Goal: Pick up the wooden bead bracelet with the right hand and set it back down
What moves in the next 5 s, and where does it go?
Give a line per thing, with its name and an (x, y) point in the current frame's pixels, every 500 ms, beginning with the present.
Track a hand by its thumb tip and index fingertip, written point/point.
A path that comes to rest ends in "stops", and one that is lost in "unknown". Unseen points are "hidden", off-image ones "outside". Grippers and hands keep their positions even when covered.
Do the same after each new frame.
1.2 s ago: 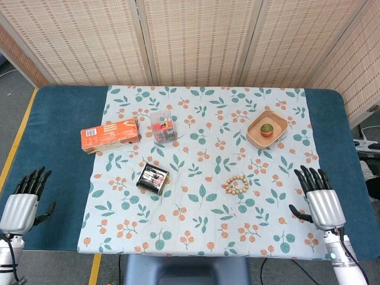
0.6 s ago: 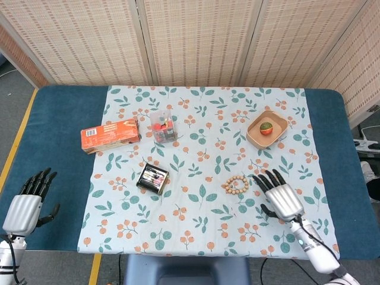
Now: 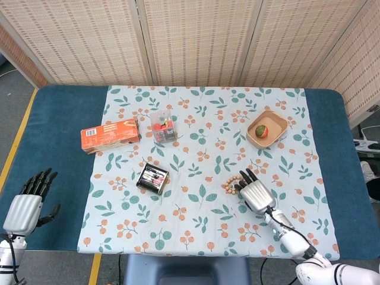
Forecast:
wooden bead bracelet: (236, 185) (236, 185) (236, 187) (229, 183) (225, 182) (225, 192) (224, 197) (227, 199) (233, 197) stops
right robot hand: (239, 196)/(235, 186) (235, 192)/(232, 185) (231, 193)/(230, 185) (227, 184)/(227, 177) (226, 183)/(222, 180) (226, 191)/(218, 195) (226, 193)/(217, 198) (230, 194)/(221, 199) (235, 192)/(227, 196) stops

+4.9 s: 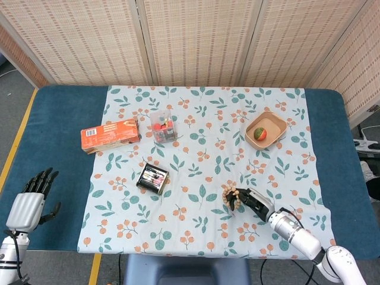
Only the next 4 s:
wooden bead bracelet: (232, 197) (230, 198) (230, 199) (232, 199) (232, 200) (234, 193) (235, 183) (231, 185) (232, 186)
right robot hand: (234, 191)/(227, 198) (233, 192)/(225, 198) (234, 194)/(225, 198) (234, 195)/(226, 199) (233, 195)/(227, 202) (234, 190)/(230, 192) (236, 184)/(231, 179) (232, 188)/(227, 176) (237, 202)/(234, 170)

